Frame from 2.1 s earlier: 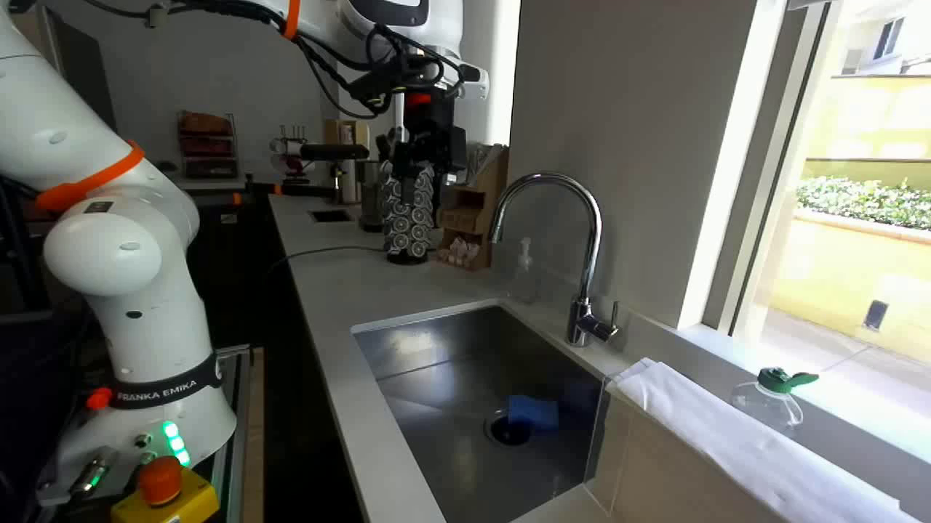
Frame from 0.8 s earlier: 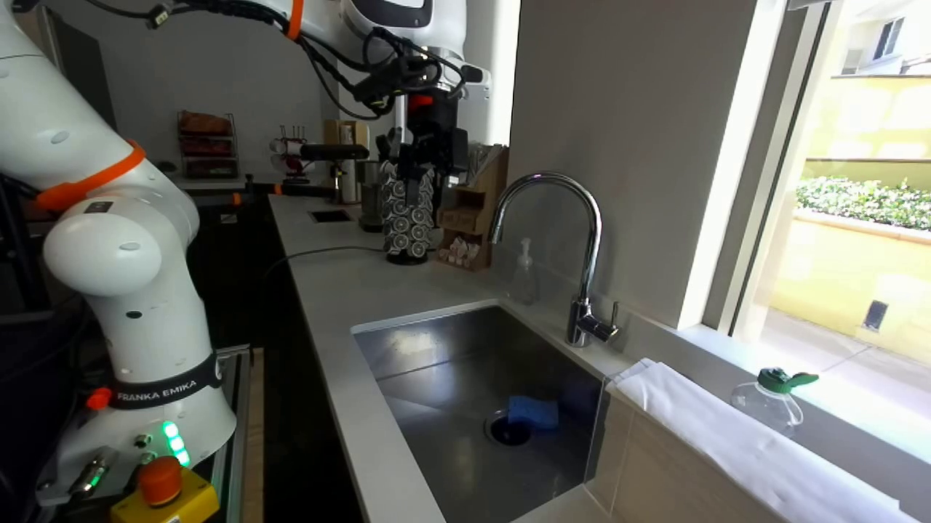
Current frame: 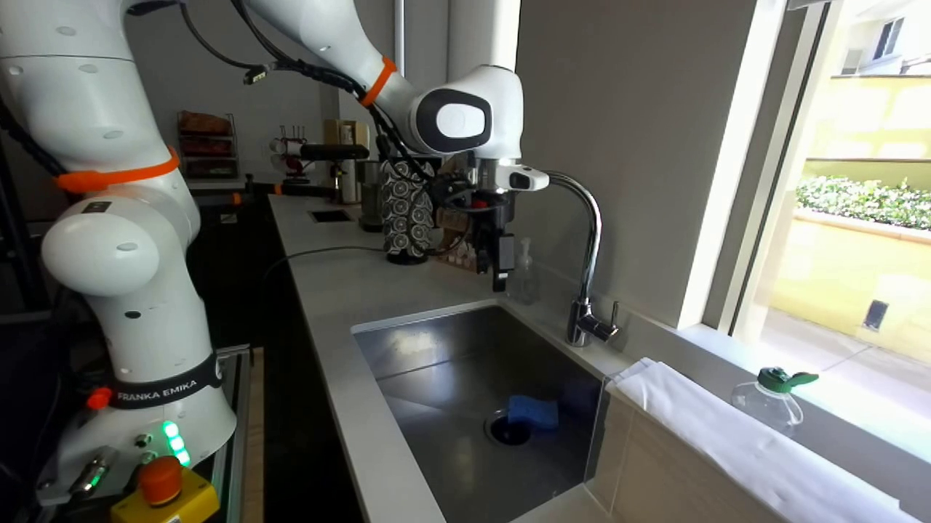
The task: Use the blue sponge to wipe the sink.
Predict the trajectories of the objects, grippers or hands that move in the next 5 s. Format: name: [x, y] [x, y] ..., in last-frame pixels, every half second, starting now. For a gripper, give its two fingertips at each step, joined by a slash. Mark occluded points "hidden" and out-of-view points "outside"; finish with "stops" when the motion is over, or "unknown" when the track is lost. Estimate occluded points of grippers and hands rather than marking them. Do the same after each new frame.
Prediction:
gripper: [499, 291]/[483, 275] [502, 292]/[485, 276] [500, 332]/[480, 314] [499, 381]/[480, 360] [505, 384]/[486, 363] [512, 393]/[498, 371] [527, 411]/[517, 386] [538, 421]/[530, 394] [541, 424]/[535, 398] [546, 419]/[543, 407] [552, 412]/[551, 407]

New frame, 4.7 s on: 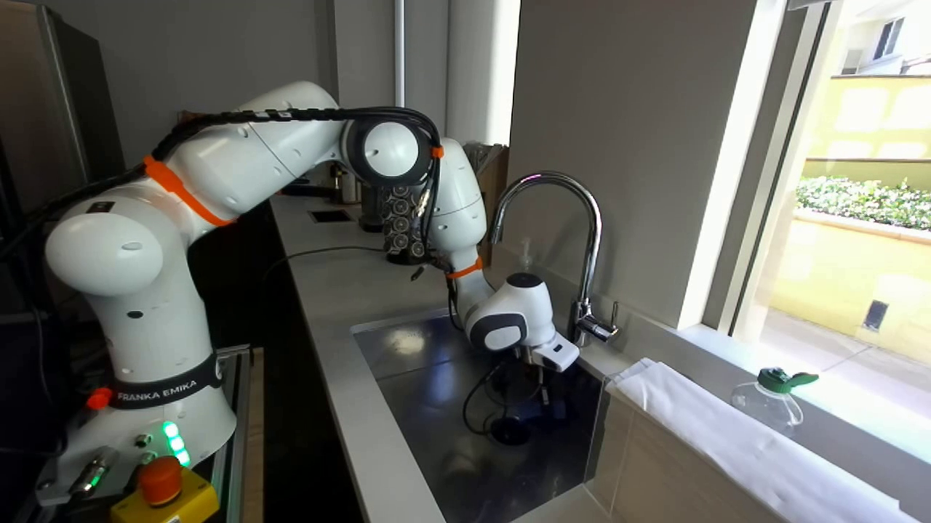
blue sponge: [541, 410] [547, 401] [553, 392] [558, 383] [547, 376] [536, 368] [528, 363] [554, 384] [573, 405] [572, 408] [562, 402]
gripper: [548, 415]/[547, 409] [557, 410]/[556, 405] [571, 409]/[571, 404] [565, 390]/[565, 385] [545, 373]/[544, 369] [530, 362]/[529, 358] [535, 369]/[534, 365] [561, 391]/[560, 386] [587, 414]/[586, 408] [594, 420]/[594, 414] [567, 408]/[567, 403]

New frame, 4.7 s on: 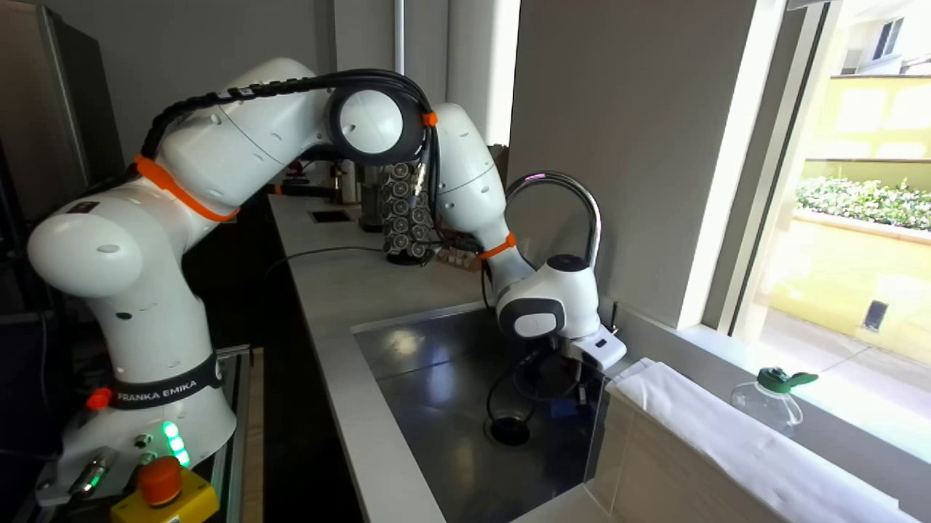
blue sponge: [572, 408] [556, 399] [541, 389] [537, 398] [536, 406] [536, 410] [535, 411] [536, 412] [540, 414] [548, 421] [555, 434]
gripper: [586, 415]/[586, 410] [560, 403]/[559, 398] [544, 395]/[543, 390] [542, 405]/[539, 393] [547, 412]/[538, 386] [542, 411]/[533, 390] [535, 405]/[532, 400] [529, 405]/[529, 405] [538, 410]/[538, 410] [562, 417]/[562, 417] [574, 433]/[574, 432]

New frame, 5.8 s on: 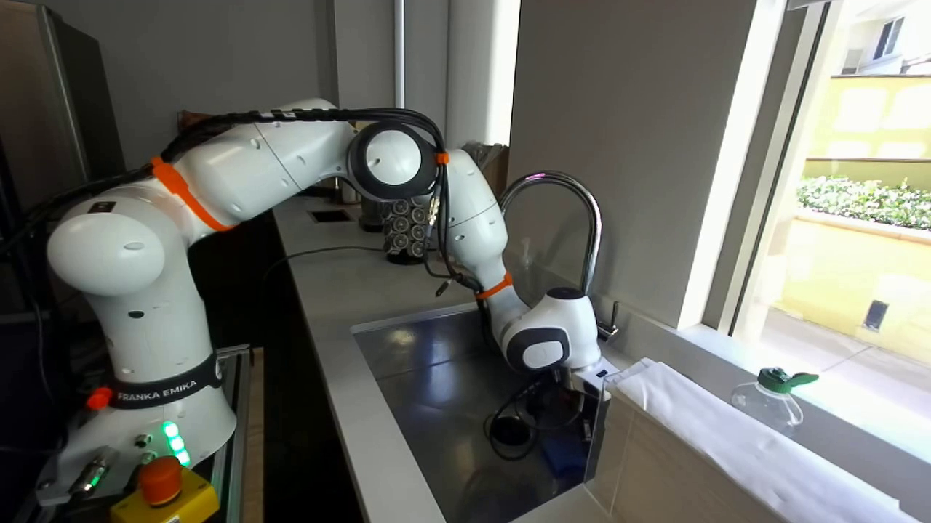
blue sponge: [567, 455] [554, 441] [541, 427] [514, 414] [494, 410] [493, 418] [500, 423] stops
gripper: [593, 455]/[592, 455] [589, 444]/[589, 444] [559, 418]/[559, 418] [529, 400]/[529, 400] [503, 396]/[503, 396] [502, 403]/[502, 403] [525, 414]/[524, 414] [547, 420]/[547, 420] [555, 422]/[555, 422] [559, 424]/[559, 424] [532, 425]/[532, 425]

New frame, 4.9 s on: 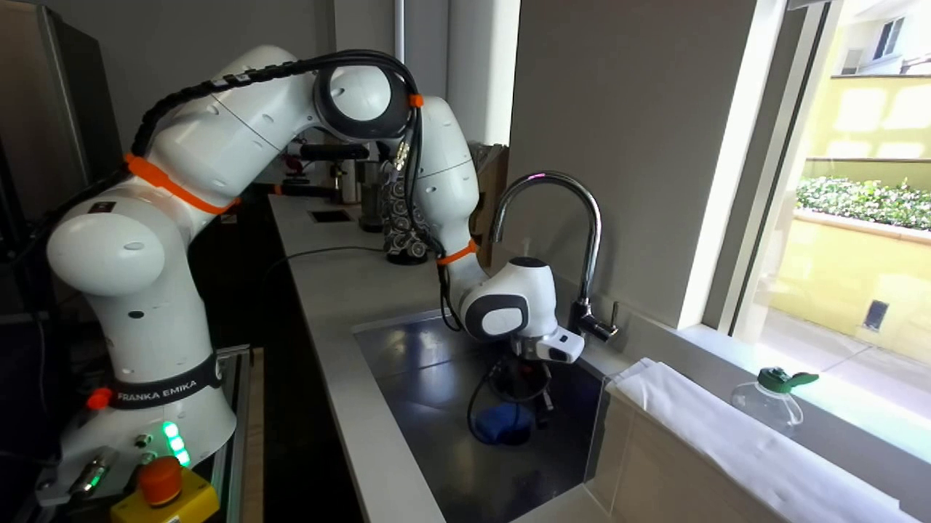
blue sponge: [502, 423] [502, 423] [502, 423] [502, 423] [503, 423] [507, 421] [509, 416] [510, 409] [518, 406] [527, 404] [541, 413]
gripper: [541, 426]/[541, 426] [510, 423]/[509, 423] [498, 418]/[498, 418] [499, 414]/[499, 414] [500, 417]/[500, 417] [504, 417]/[504, 417] [506, 409]/[506, 409] [507, 405]/[507, 405] [517, 401]/[517, 400] [526, 401]/[525, 401] [538, 413]/[538, 413]

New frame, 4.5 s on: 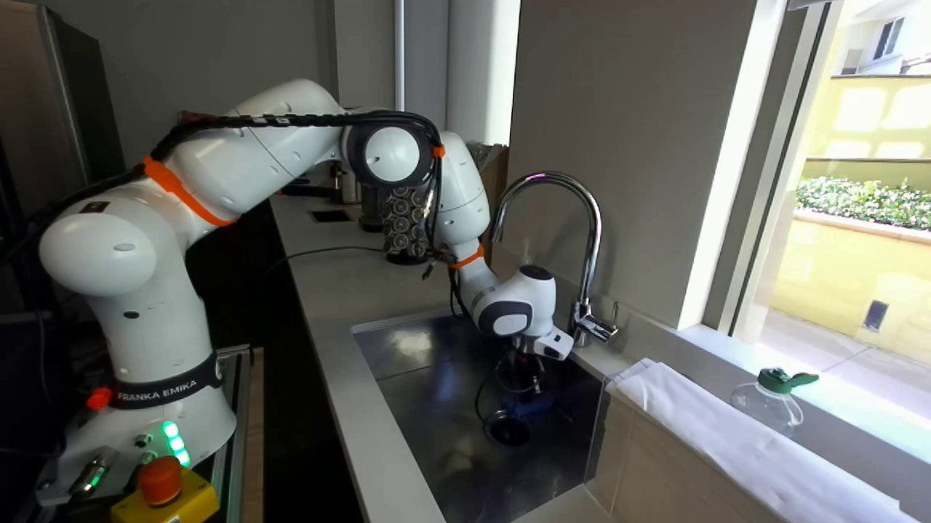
blue sponge: [528, 404] [542, 414] [556, 426] [566, 439] [573, 455] [574, 469] [565, 474] [558, 456] [545, 427] [530, 410] [517, 403]
gripper: [526, 402]/[526, 402] [540, 414]/[539, 414] [553, 425]/[553, 425] [567, 437]/[566, 437] [579, 454]/[579, 454] [580, 470]/[580, 469] [568, 476]/[568, 475] [560, 458]/[560, 458] [546, 422]/[546, 422] [521, 399]/[521, 399] [501, 393]/[501, 393]

